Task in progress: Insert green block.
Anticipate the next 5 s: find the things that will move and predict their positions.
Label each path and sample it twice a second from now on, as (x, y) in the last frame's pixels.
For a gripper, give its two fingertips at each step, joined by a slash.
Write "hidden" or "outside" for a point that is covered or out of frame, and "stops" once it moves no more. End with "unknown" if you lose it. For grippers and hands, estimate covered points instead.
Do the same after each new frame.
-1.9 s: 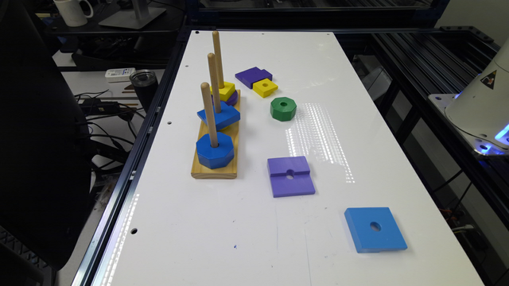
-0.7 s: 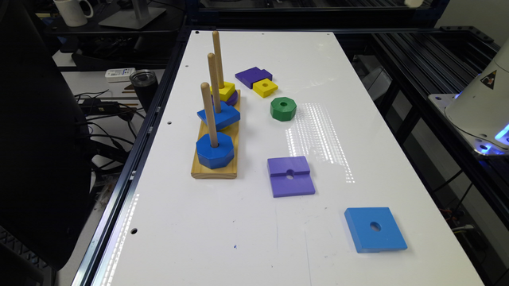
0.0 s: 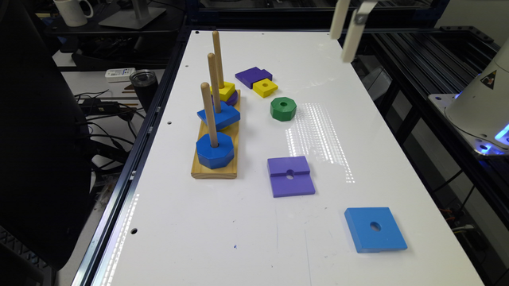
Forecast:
white robot gripper: (347, 60)/(335, 37) (309, 87)/(302, 63) (293, 98)/(288, 74) (293, 98)/(288, 75) (293, 98)/(288, 75) (291, 110)/(286, 86) (287, 118)/(284, 94) (285, 127)/(282, 102) stops

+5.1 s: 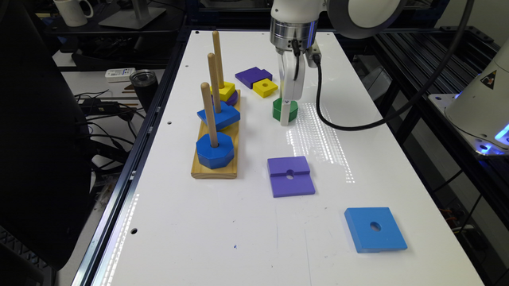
green octagonal block: (285, 110) (285, 110) (285, 110) (285, 106) (285, 102) (287, 91) (291, 69) (296, 46) (298, 29) (299, 20) (299, 15)
white robot gripper: (284, 124)/(282, 106) (284, 124)/(282, 106) (284, 124)/(282, 106) (284, 121)/(282, 102) (283, 117)/(282, 99) (285, 106)/(283, 88) (290, 84)/(287, 67) (295, 62)/(290, 45) (298, 45)/(293, 29) (298, 35)/(293, 20) (298, 31)/(293, 16)

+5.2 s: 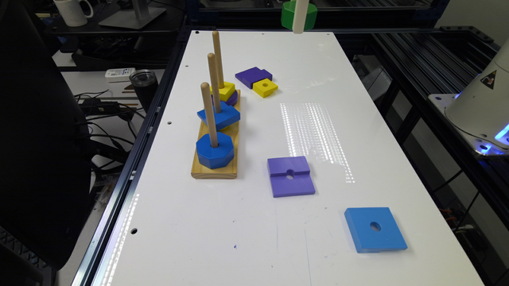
green octagonal block: (299, 15) (298, 17) (297, 19) (290, 24) (273, 36) (254, 48) (235, 60) (225, 66) stops
white robot gripper: (298, 31)/(293, 16) (297, 33)/(293, 18) (296, 35)/(292, 20) (288, 41)/(285, 25) (270, 54)/(268, 36) (251, 67)/(251, 47) (231, 80)/(233, 59) (220, 88)/(224, 65) stops

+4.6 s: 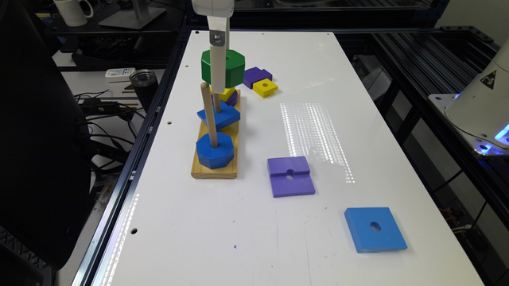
green octagonal block: (223, 68) (223, 69) (222, 68) (219, 67) (216, 66) (208, 70) (207, 73) (206, 73) (204, 74) (204, 73) (226, 61)
white robot gripper: (218, 91)/(222, 68) (219, 91)/(222, 68) (217, 90)/(221, 67) (214, 88)/(219, 66) (211, 87)/(216, 65) (203, 92)/(208, 69) (202, 95)/(208, 72) (200, 95)/(206, 73) (198, 95)/(204, 73) (198, 94)/(205, 72) (221, 82)/(225, 61)

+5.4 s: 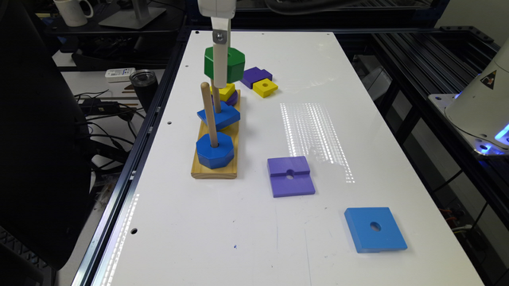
green octagonal block: (224, 65) (223, 65) (222, 65) (221, 67) (221, 68) (218, 68) (206, 71) (195, 75) (197, 76) (198, 77) (201, 78)
white robot gripper: (220, 86)/(224, 64) (218, 86)/(222, 65) (217, 86)/(221, 65) (217, 88)/(221, 66) (217, 89)/(221, 67) (213, 89)/(218, 67) (201, 92)/(207, 70) (188, 96)/(197, 74) (189, 97)/(198, 75) (191, 98)/(200, 75) (194, 99)/(202, 77)

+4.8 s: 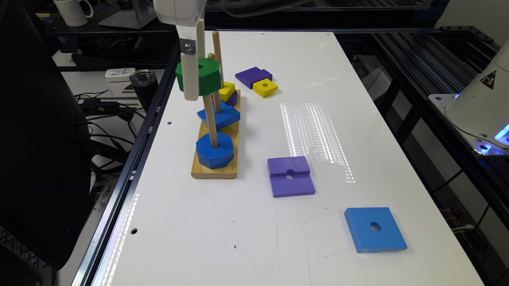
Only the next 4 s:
green octagonal block: (198, 77) (205, 79) (207, 83) (207, 85) (207, 91) (207, 91) (206, 98) (210, 119) (214, 139)
white robot gripper: (191, 98)/(200, 75) (200, 101)/(206, 79) (203, 104)/(208, 82) (203, 107)/(208, 85) (202, 111)/(208, 89) (202, 112)/(208, 90) (201, 119)/(208, 97) (201, 121)/(208, 95) (200, 123)/(208, 92)

